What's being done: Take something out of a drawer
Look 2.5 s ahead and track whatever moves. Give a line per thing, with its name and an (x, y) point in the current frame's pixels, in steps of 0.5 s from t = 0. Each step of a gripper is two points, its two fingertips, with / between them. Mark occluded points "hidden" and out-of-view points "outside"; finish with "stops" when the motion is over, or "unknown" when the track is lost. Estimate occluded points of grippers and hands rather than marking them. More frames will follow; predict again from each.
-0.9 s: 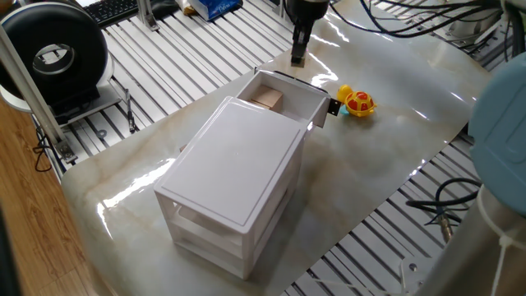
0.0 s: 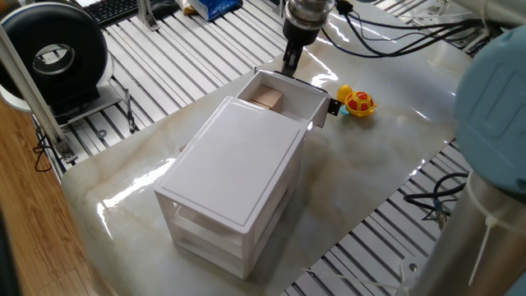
gripper: (284, 76)/(284, 75) (287, 82)/(287, 81) (291, 89)/(291, 89) (299, 92)/(299, 91) (308, 99)/(310, 94) (309, 105)/(314, 89)

